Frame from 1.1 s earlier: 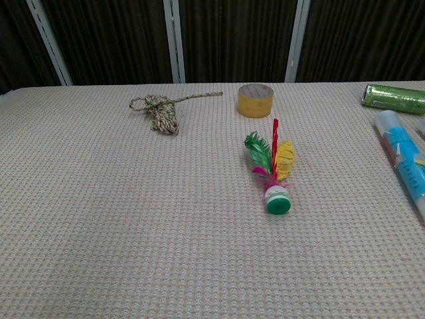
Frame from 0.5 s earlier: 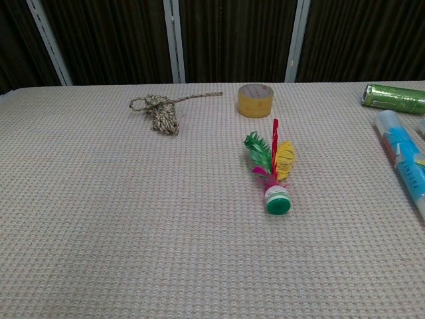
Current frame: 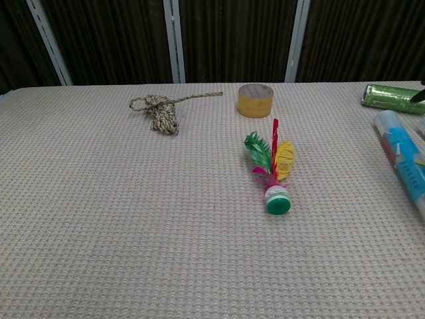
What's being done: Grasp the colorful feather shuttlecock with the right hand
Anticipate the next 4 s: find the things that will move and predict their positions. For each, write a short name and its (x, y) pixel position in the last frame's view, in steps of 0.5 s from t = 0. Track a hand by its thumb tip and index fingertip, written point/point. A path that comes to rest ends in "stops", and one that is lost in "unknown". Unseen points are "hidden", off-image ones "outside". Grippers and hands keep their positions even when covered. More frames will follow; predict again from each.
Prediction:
colorful feather shuttlecock: (273, 169) (273, 169) (273, 169) (273, 169) (273, 169) (273, 168) (277, 165) (293, 169) (313, 178)
right robot hand: (424, 186)/(420, 136) (379, 177)/(346, 133) (329, 160)/(296, 124) (297, 165)/(264, 140) (299, 161)/(268, 142) (290, 160)/(275, 143) (289, 150)/(295, 138) (318, 141)/(320, 126) (365, 126)/(355, 108)

